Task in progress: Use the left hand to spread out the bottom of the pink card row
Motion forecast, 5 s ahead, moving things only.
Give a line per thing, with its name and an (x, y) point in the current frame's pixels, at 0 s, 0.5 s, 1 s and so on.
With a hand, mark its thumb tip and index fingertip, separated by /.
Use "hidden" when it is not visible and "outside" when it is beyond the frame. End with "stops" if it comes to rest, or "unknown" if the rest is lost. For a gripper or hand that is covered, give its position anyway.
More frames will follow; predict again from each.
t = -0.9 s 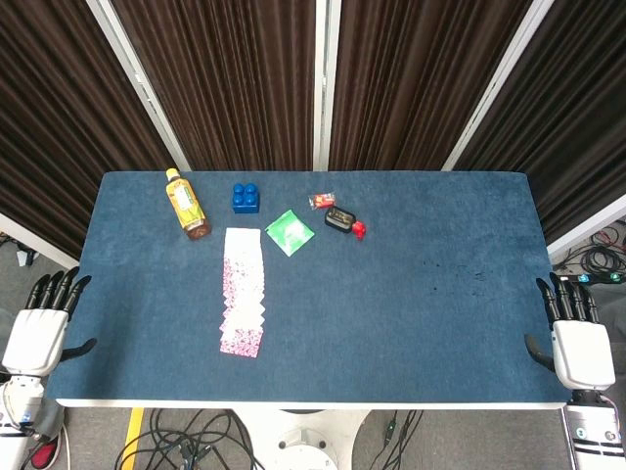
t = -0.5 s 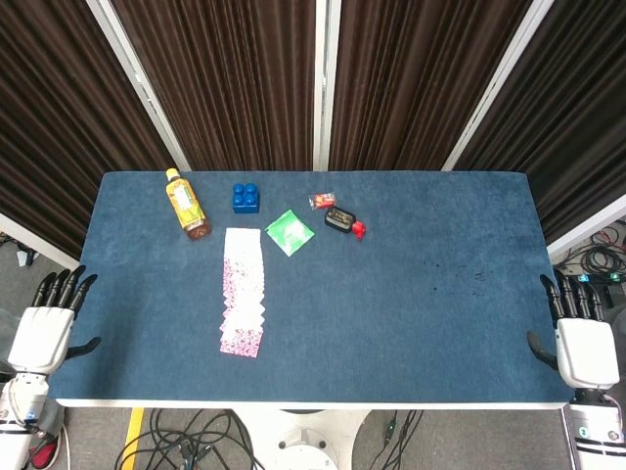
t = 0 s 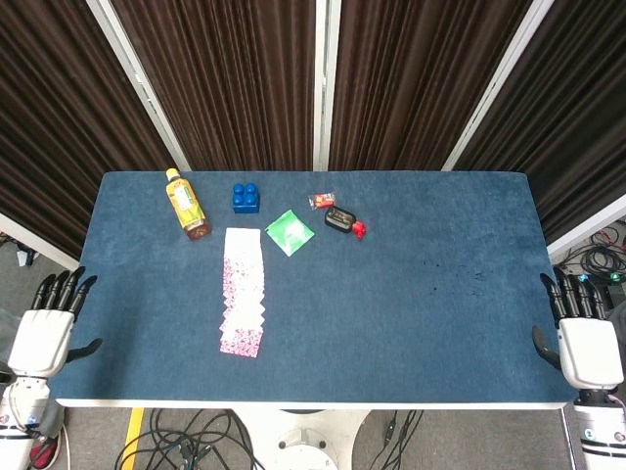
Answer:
pink patterned card: (241, 342) (241, 342) (241, 342) (241, 342) (242, 342) (225, 338) (201, 334) stops
left robot hand: (101, 341)/(96, 277) (120, 339)/(131, 297) (186, 359)/(211, 327) (211, 356)/(238, 337) (215, 356)/(239, 339) (197, 356)/(219, 336) (176, 348)/(197, 328) (164, 343)/(184, 322) (189, 356)/(212, 338) (204, 356)/(227, 338) (212, 359)/(234, 341)
right robot hand: (535, 326)/(542, 274) (531, 324)/(537, 271) (526, 320)/(531, 267) (526, 316)/(531, 263) (527, 315)/(533, 263) (527, 315)/(532, 263) (526, 316)/(531, 264) (526, 316)/(531, 264) (527, 316)/(533, 264) (530, 317)/(535, 264) (532, 316)/(538, 264)

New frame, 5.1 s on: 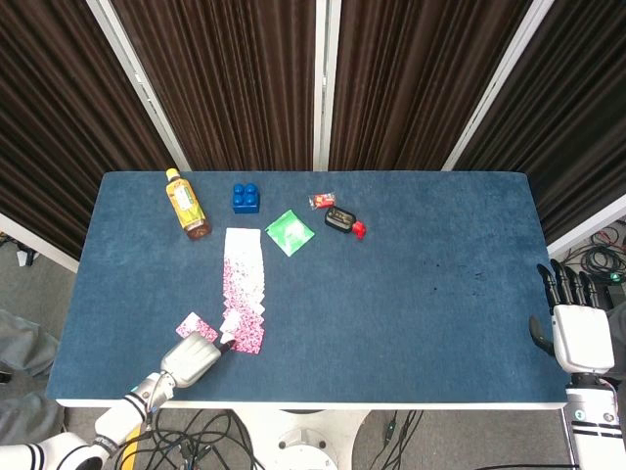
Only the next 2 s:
pink patterned card: (244, 339) (260, 344) (279, 352) (290, 359) (290, 357)
left robot hand: (213, 359)/(235, 342) (230, 364)/(252, 347) (248, 371)/(271, 355) (260, 377)/(283, 361) (246, 358)/(272, 335)

